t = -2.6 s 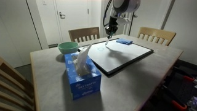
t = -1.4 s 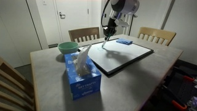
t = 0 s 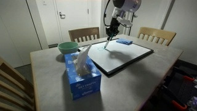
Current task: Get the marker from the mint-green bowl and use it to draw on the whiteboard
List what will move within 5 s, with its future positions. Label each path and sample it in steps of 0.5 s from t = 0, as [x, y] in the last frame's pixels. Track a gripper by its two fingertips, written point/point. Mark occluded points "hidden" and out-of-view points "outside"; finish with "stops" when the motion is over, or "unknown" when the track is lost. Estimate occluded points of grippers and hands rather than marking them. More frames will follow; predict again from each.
white marker with green cap: [108, 42] [110, 42] [112, 42] [113, 41] [112, 41] [110, 40] [108, 40] [108, 40] [107, 38] [105, 38] [104, 40]
gripper: [110, 40]/[108, 40] [112, 40]/[110, 40] [113, 40]/[112, 39] [114, 39]/[113, 39] [114, 39]/[112, 39] [112, 38]/[110, 39] [110, 38]/[108, 38] [109, 38]/[108, 38] [109, 37]/[108, 37] [108, 35]/[106, 35] [105, 38]/[103, 37]

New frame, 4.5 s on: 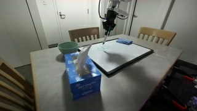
white marker with green cap: [106, 38] [104, 40] [103, 45] [103, 45] [102, 45] [103, 45] [104, 46] [105, 46] [106, 46] [108, 47] [110, 47]
gripper: [108, 35]/[106, 35] [105, 37]/[104, 37] [104, 42]/[103, 42] [104, 42]/[103, 42] [104, 42]/[102, 42] [104, 42]/[103, 42] [106, 43]/[104, 43] [106, 43]/[105, 43] [108, 43]/[106, 43] [110, 44]/[108, 44] [112, 44]/[110, 43]

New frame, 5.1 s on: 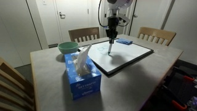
white marker with green cap: [111, 47] [113, 46] [116, 46] [118, 45] [120, 44] [120, 44] [120, 43] [119, 42] [118, 42] stops
gripper: [112, 44]/[111, 43] [114, 43]/[112, 43] [117, 43]/[115, 43] [119, 42]/[118, 42] [121, 42]/[120, 42] [121, 41]/[120, 41] [121, 40]/[120, 41] [120, 40]/[119, 40] [119, 39]/[118, 39] [118, 38]/[117, 39] [117, 38]/[116, 38]

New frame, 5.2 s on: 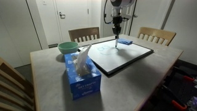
white marker with green cap: [117, 41] [116, 41] [113, 42] [111, 42] [107, 43] [104, 44] [101, 45] [100, 45] [99, 37] [92, 30] [84, 30]
gripper: [117, 38]/[116, 39] [116, 38]/[115, 39] [114, 39]/[113, 39] [111, 39]/[110, 40] [108, 40]/[107, 40] [104, 41]/[104, 41] [101, 42]/[101, 42] [100, 42]/[99, 42] [100, 35]/[99, 35] [93, 26]/[92, 27] [84, 27]/[83, 27]

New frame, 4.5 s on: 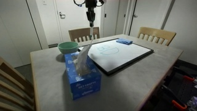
white marker with green cap: [92, 30] [83, 30] [80, 34] [78, 39] [77, 38] [77, 36] [77, 35] [77, 39] [76, 39] [73, 33] [69, 33]
mint-green bowl: [68, 48] [68, 48] [67, 48] [66, 48] [65, 48] stops
gripper: [92, 26]/[91, 27] [83, 27]/[83, 27] [81, 33]/[80, 33] [79, 37]/[79, 37] [76, 38]/[76, 38] [78, 34]/[77, 34] [77, 33]/[77, 33] [76, 39]/[76, 39] [77, 38]/[77, 38] [75, 29]/[74, 29] [70, 30]/[70, 31]

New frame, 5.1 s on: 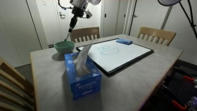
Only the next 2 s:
white marker with green cap: [69, 34] [73, 41] [71, 44] stops
gripper: [70, 32]/[70, 32] [74, 40]/[74, 40] [75, 41]/[74, 42] [78, 37]/[77, 38] [87, 29]/[83, 29]

